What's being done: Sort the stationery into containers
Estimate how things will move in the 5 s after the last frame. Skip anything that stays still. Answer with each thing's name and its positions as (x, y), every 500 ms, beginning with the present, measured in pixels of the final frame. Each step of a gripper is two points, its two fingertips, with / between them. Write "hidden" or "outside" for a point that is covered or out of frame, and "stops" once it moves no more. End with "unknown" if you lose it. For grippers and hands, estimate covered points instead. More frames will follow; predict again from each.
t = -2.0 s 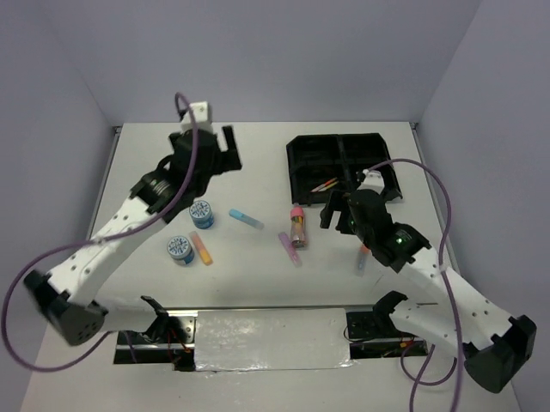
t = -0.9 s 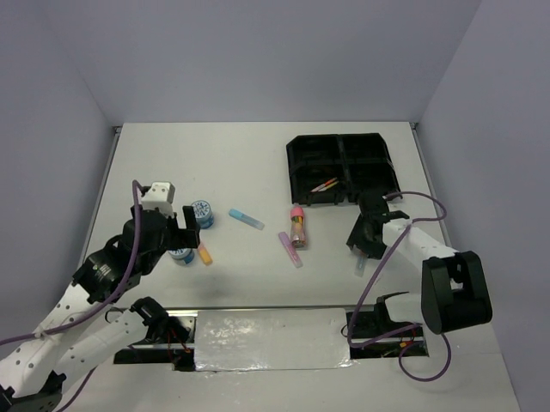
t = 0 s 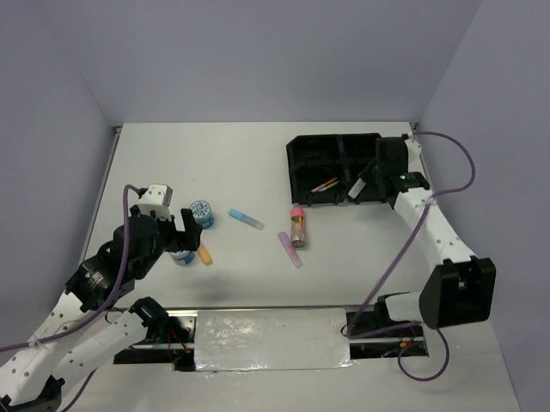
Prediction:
orange highlighter with clear cap: (362, 184) (376, 168) (369, 175) hidden (368, 186) (368, 186) (368, 186) (368, 186) (368, 186) (368, 186) hidden
purple highlighter: (290, 249) (290, 249) (290, 249) (290, 249) (290, 249) (290, 249) (290, 250) (288, 254) (278, 260) (271, 246) (335, 175)
clear tube with pink cap: (297, 227) (297, 227) (297, 227) (297, 227) (297, 227) (297, 227) (297, 227) (293, 227) (287, 227) (280, 227) (283, 227)
robot's left gripper: (170, 222)/(201, 225) (167, 221)/(199, 222) (165, 220)/(197, 221) (153, 221)/(185, 217) (140, 222)/(173, 214) stops
robot's right gripper: (365, 175)/(369, 178) (381, 161)/(384, 165) (375, 155)/(382, 167) (298, 148)/(320, 153) (258, 214)/(277, 205) (266, 235)/(285, 226) (269, 242)/(284, 233) (270, 244)/(279, 240) (264, 252)/(269, 249) (247, 230)/(253, 227) (348, 154)/(353, 159)

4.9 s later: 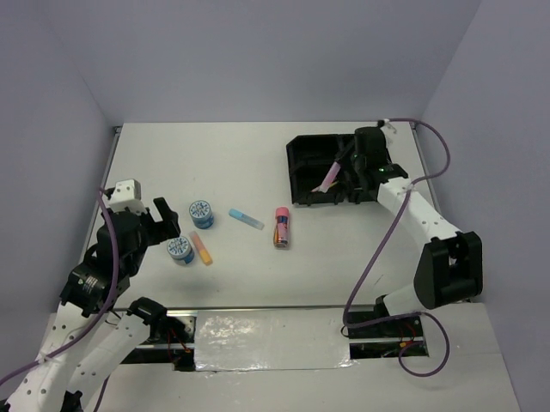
purple highlighter: (331, 176) (367, 170) (370, 180) hidden (369, 180) (369, 180) (369, 180) hidden (369, 180) stops
blue highlighter: (246, 219) (246, 219) (246, 219) (246, 219) (246, 219) hidden (242, 215) (307, 185) (357, 169) (366, 178) hidden
robot's right gripper: (338, 156)/(343, 160) (386, 156)/(389, 162) (380, 154)/(389, 169) (343, 135)/(364, 151) (224, 203)/(241, 183) (240, 226)/(252, 209) (241, 222)/(242, 221) (307, 144)/(312, 146) (367, 162)/(370, 167) (368, 157)/(379, 177) (333, 149)/(355, 165)

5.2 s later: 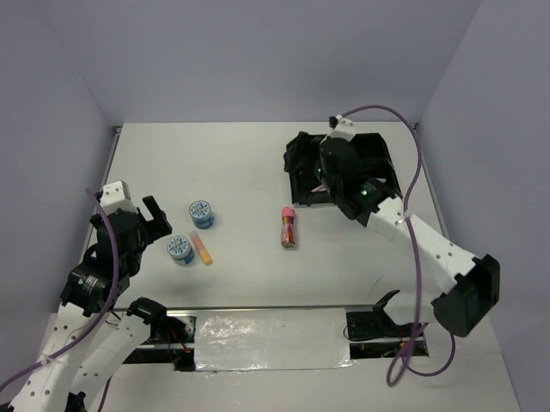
yellow-orange highlighter: (201, 248) (201, 248) hidden hidden hidden hidden hidden hidden (371, 185) stops
robot's left gripper: (130, 223)/(162, 212) (115, 228)/(147, 213) (115, 228)/(147, 212) (119, 226)/(150, 212) (121, 223)/(153, 210) (121, 223)/(153, 209) (122, 223)/(154, 210) (126, 221)/(158, 210) stops
robot's right gripper: (287, 154)/(315, 160) (220, 257)/(240, 242) (204, 261)/(220, 247) (200, 260)/(214, 247) (209, 256)/(214, 252) (237, 239)/(243, 235) (355, 173)/(360, 177) (369, 170)/(373, 175) (353, 159)/(370, 177) (265, 179)/(293, 177) (268, 217)/(294, 213)

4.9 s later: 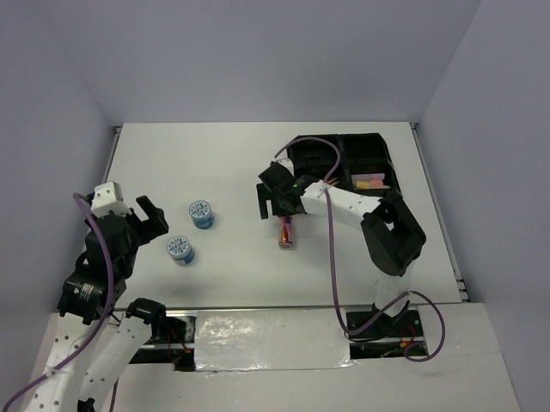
clear tube with pink cap: (286, 227) (282, 228) (280, 201) (343, 116) (369, 116) (365, 131) (364, 136) (362, 140) (361, 145) hidden (361, 146)
robot's right gripper: (268, 214)/(295, 210) (274, 223)/(285, 221) (258, 176)/(271, 172) (346, 108)/(360, 111) (373, 103)/(386, 106) (363, 119)/(375, 122) (361, 122)/(373, 124) (359, 125)/(373, 128) (351, 123)/(375, 127) (341, 79)/(370, 86) (208, 165)/(236, 154)

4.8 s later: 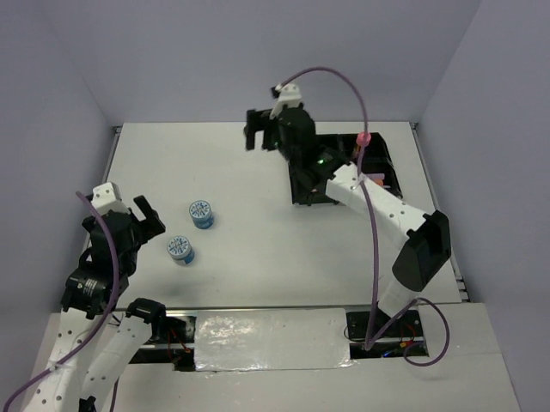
blue jar with patterned lid: (201, 214) (201, 214) (201, 214) (202, 213) (220, 196) (317, 106) (319, 134) (323, 153) (324, 155) hidden (324, 155)
robot's left gripper: (123, 224)/(155, 211) (120, 224)/(152, 210) (124, 222)/(155, 210) (124, 222)/(156, 209) (124, 221)/(156, 209) (124, 221)/(155, 209) (126, 220)/(158, 209) (127, 220)/(158, 210) (127, 220)/(159, 210) (112, 228)/(143, 212) (90, 243)/(118, 218)
robot's right gripper: (247, 129)/(276, 124) (182, 217)/(205, 201) (192, 223)/(213, 207) (192, 221)/(211, 206) (206, 212)/(222, 200) (315, 97)/(335, 98) (314, 129)/(333, 129) (319, 154)/(337, 153) (315, 151)/(338, 151) (255, 169)/(280, 160) (185, 255)/(199, 231)

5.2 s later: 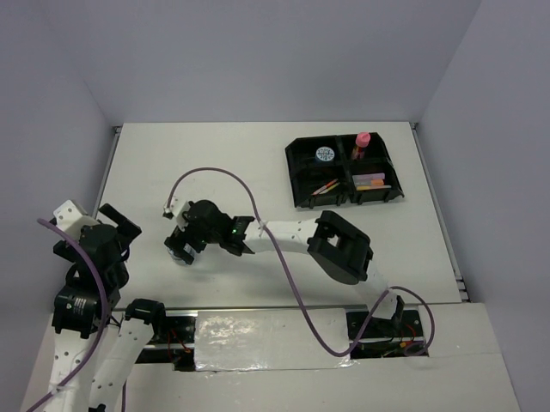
blue jar with patterned lid: (180, 250) (180, 250) (217, 220) (285, 158) (296, 147) (299, 146) (301, 147) (303, 149) stops
robot's left gripper: (93, 240)/(122, 216) (97, 237)/(127, 215) (117, 219)/(148, 204) (125, 215)/(155, 202) (130, 214)/(160, 202) (132, 214)/(162, 203) (133, 214)/(163, 203) (135, 213)/(165, 203) (136, 213)/(165, 203) (119, 218)/(150, 204) (101, 224)/(135, 209)
robot's right gripper: (175, 254)/(189, 230) (173, 259)/(182, 240) (207, 219)/(221, 204) (293, 134)/(313, 132) (289, 142)/(307, 141) (292, 141)/(311, 141) (295, 141)/(313, 140) (298, 146)/(316, 145) (298, 121)/(325, 121) (367, 183)/(400, 183) (401, 223)/(434, 224)

